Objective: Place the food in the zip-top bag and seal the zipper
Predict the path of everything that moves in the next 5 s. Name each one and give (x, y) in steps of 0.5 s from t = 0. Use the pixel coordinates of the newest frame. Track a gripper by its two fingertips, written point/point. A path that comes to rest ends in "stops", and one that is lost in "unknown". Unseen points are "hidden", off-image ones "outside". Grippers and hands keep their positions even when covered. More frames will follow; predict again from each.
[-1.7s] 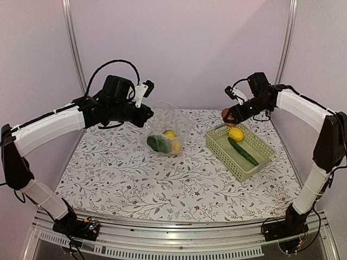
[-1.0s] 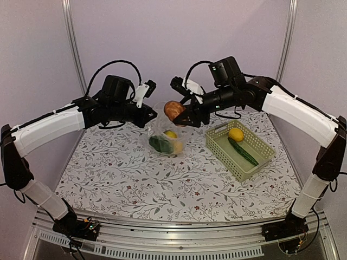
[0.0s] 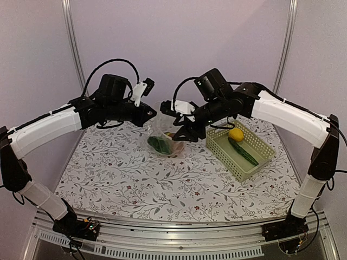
clear zip-top bag: (166, 130) (164, 130) (160, 133) stops
brown potato: (172, 140) (172, 139) (162, 137) (156, 138) stops
yellow lemon: (236, 134) (236, 134) (236, 134) (236, 134) (236, 134) (236, 134) (236, 134) (236, 134) (235, 135) (234, 135) (237, 114)
green leafy vegetable: (159, 145) (160, 142) (156, 144) (153, 146) stops
orange food piece: (175, 148) (176, 146) (168, 153) (163, 158) stops
small yellow fruit: (168, 138) hidden (172, 148) (169, 150) stops
robot's left gripper: (156, 114)/(156, 114) (154, 113)/(156, 113) (150, 108)/(150, 108) stops
robot's right gripper: (173, 140)/(174, 126) (173, 137)/(173, 136) (172, 124)/(172, 123) (175, 127)/(176, 114) (233, 110)/(237, 105) (236, 125)/(241, 121) (236, 131)/(242, 127) (234, 133)/(240, 128) (232, 136)/(241, 130) (231, 138)/(239, 133) (235, 119)/(243, 114)

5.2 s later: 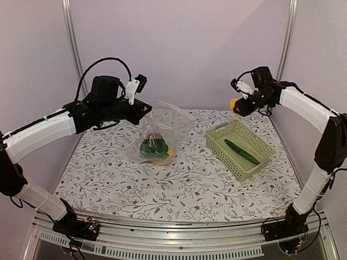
clear zip-top bag: (160, 134) (161, 134) (161, 134) (161, 135) (161, 136) (159, 138) (159, 135) (163, 129) (173, 125) (172, 139) (172, 143)
brown potato: (155, 140) (155, 140) (155, 140) (155, 140) (156, 140) (156, 141) (158, 137) (164, 130) (173, 129) (172, 139) (172, 143)
yellow lemon: (237, 107) (216, 99) (186, 105) (173, 123) (171, 147) (172, 148) (173, 140) (180, 134) (187, 132) (184, 149) (184, 152)
green leafy vegetable: (154, 148) (155, 148) (155, 149) (155, 149) (155, 149) (155, 150) (157, 142) (162, 133) (169, 133) (166, 149) (166, 151)
orange food piece: (161, 159) (162, 159) (162, 159) (162, 159) (162, 160) (162, 160) (164, 156) (170, 151) (179, 146) (177, 159) (176, 163)
robot's left gripper: (151, 109)/(151, 109) (152, 110)/(152, 110) (152, 110)/(152, 110) (153, 110)/(153, 110) (153, 110)/(153, 110) (153, 110)/(154, 111) (147, 109)/(152, 111) (157, 99)/(157, 99) (160, 96)/(161, 96) (159, 105)/(168, 111) (173, 112)/(177, 116)
robot's right gripper: (234, 111)/(242, 105) (214, 105)/(220, 97) (185, 113)/(188, 101) (172, 122)/(176, 110) (171, 132)/(174, 118) (171, 135)/(171, 130) (171, 122)/(171, 121) (173, 113)/(173, 113) (179, 115)/(179, 115) (179, 137)/(179, 136) (180, 139)/(180, 139)

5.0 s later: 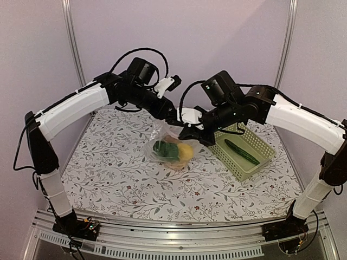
clear zip-top bag: (172, 143) (173, 144) (173, 144) (174, 144) (174, 142) (174, 143) (173, 143) (173, 143) (173, 144) (179, 144) (189, 145)
brown potato: (172, 142) (172, 144) (172, 144) (172, 144) (172, 145) (171, 146) (171, 146) (171, 147) (171, 147) (180, 149) (194, 152)
yellow lemon: (184, 152) (185, 154) (185, 154) (185, 153) (183, 154) (181, 157) (181, 158) (181, 158) (181, 158) (188, 160) (201, 163)
dark green cucumber: (242, 152) (242, 152) (242, 152) (242, 152) (242, 152) (242, 152) (242, 152) (242, 152) (243, 151) (244, 121) (238, 90)
green leafy vegetable: (166, 151) (168, 153) (168, 153) (167, 154) (165, 156) (164, 159) (163, 161) (163, 161) (163, 161) (169, 162) (180, 162)
orange food piece: (176, 163) (177, 164) (177, 164) (177, 164) (176, 164) (175, 166) (175, 166) (175, 167) (175, 167) (183, 170) (198, 174)
robot's left gripper: (171, 110)/(176, 115) (177, 116)/(179, 119) (178, 114)/(180, 117) (179, 115)/(179, 115) (175, 118)/(175, 118) (172, 119)/(172, 119) (174, 120)/(174, 120) (174, 121)/(174, 121) (175, 121)/(175, 121) (183, 116)/(183, 116) (191, 114)/(191, 114)
robot's right gripper: (180, 139)/(180, 139) (182, 142)/(182, 142) (183, 143)/(183, 142) (188, 142)/(187, 135) (228, 120)/(230, 115) (231, 131)/(234, 128) (231, 144)/(237, 140) (228, 145)/(234, 141) (230, 145)/(233, 143) (232, 108)/(234, 107) (235, 78)/(234, 75)

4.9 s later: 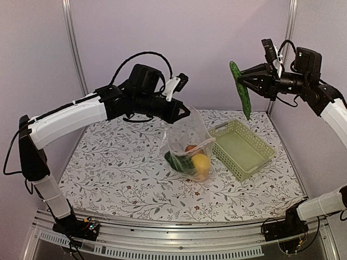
clear zip-top bag: (188, 145) (196, 144) (195, 144) (193, 144) (191, 144) (190, 144) (188, 145) stops
brown potato: (194, 152) (196, 150) (194, 146) (193, 146) stops
yellow lemon: (201, 163) (205, 160) (203, 158) (202, 159) (201, 158) (200, 158) (198, 158) (197, 159) (198, 158) (198, 154) (197, 154)
dark green cucumber: (241, 90) (213, 93) (199, 111) (196, 125) (194, 133) (190, 144) (184, 151) (181, 152) (181, 152) (185, 140) (183, 145)
green leafy vegetable: (179, 162) (187, 159) (185, 158) (183, 158) (181, 158) (181, 158) (179, 159) stops
orange food piece: (197, 174) (201, 172) (199, 169) (198, 168) (196, 168) (196, 168) (195, 169) (194, 169) (194, 169) stops
robot's left gripper: (189, 114)/(189, 114) (197, 112)/(197, 112) (197, 112)/(197, 112) (197, 113)/(197, 113) (193, 112)/(193, 112) (191, 111)/(191, 111) (190, 112)/(190, 112) (188, 113)/(188, 113) stops
robot's right gripper: (238, 79)/(237, 76) (212, 79)/(208, 75) (196, 98)/(193, 94) (193, 112)/(190, 109) (192, 125)/(189, 121) (191, 117)/(186, 106) (187, 125)/(186, 115) (177, 143)/(177, 132) (173, 142)/(173, 141) (178, 127)/(178, 126) (176, 133)/(176, 131)

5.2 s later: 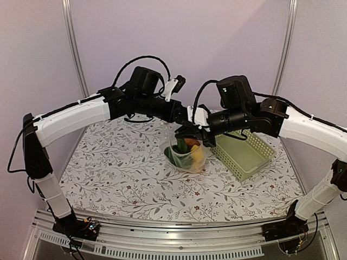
clear zip-top bag: (185, 144) (183, 143) (180, 144) (177, 145) (178, 145) (179, 144) (179, 142) (181, 139) (183, 140) (182, 143) (182, 144)
brown potato: (191, 145) (186, 143) (184, 142) (183, 144) (183, 143) (183, 143) (183, 143) (186, 142) (187, 142) (187, 144) (187, 145)
yellow lemon: (197, 154) (192, 153) (190, 155) (186, 156) (189, 155) (189, 156) (188, 156) (191, 153) (194, 153) stops
dark green cucumber: (182, 147) (183, 119) (177, 146) (169, 152) (171, 153) (172, 153) (172, 153) (175, 151) (177, 151) stops
green leafy vegetable: (177, 157) (174, 156) (171, 158) (168, 160) (169, 159) (169, 158) (170, 158) (175, 155) (178, 155) (179, 158) (180, 159)
orange food piece: (193, 166) (190, 166) (188, 167) (182, 169) (184, 168) (184, 168) (186, 168) (189, 165) stops
robot's left gripper: (187, 114)/(187, 114) (185, 110)/(185, 110) (185, 110)/(185, 110) (185, 111)/(185, 111) (185, 112)/(185, 112) (183, 110)/(183, 110) (177, 111)/(181, 112) (169, 116)/(170, 116) (166, 118)/(166, 118) (161, 103)/(171, 108) (176, 111)/(184, 117)
robot's right gripper: (176, 136)/(175, 134) (184, 108)/(183, 106) (173, 135)/(173, 133) (163, 144)/(162, 142) (166, 145)/(166, 132) (175, 157)/(172, 138) (178, 155)/(178, 155) (185, 146)/(185, 146) (191, 144)/(191, 144) stops

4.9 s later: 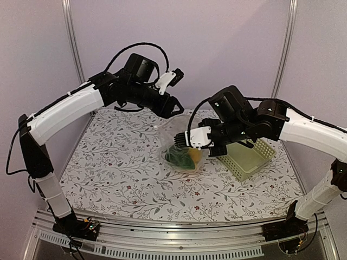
green leafy vegetable: (179, 158) (181, 161) (181, 160) (178, 160) (177, 164) (174, 165) stops
long bright green vegetable: hidden hidden hidden hidden hidden hidden hidden hidden hidden (228, 157) (237, 154)
robot's left gripper: (174, 106)/(183, 111) (171, 115)/(179, 124) (165, 114)/(173, 123) (180, 122)/(180, 122) (179, 127)/(179, 127) (175, 128)/(175, 128) stops
robot's right gripper: (193, 146)/(192, 144) (193, 147)/(193, 147) (194, 147)/(194, 147) (197, 149)/(195, 141) (229, 113)/(231, 105) (222, 131)/(226, 130) (217, 138)/(222, 136) (216, 144)/(222, 141) (221, 142)/(227, 140) (213, 150)/(219, 147) (225, 146)/(229, 145)

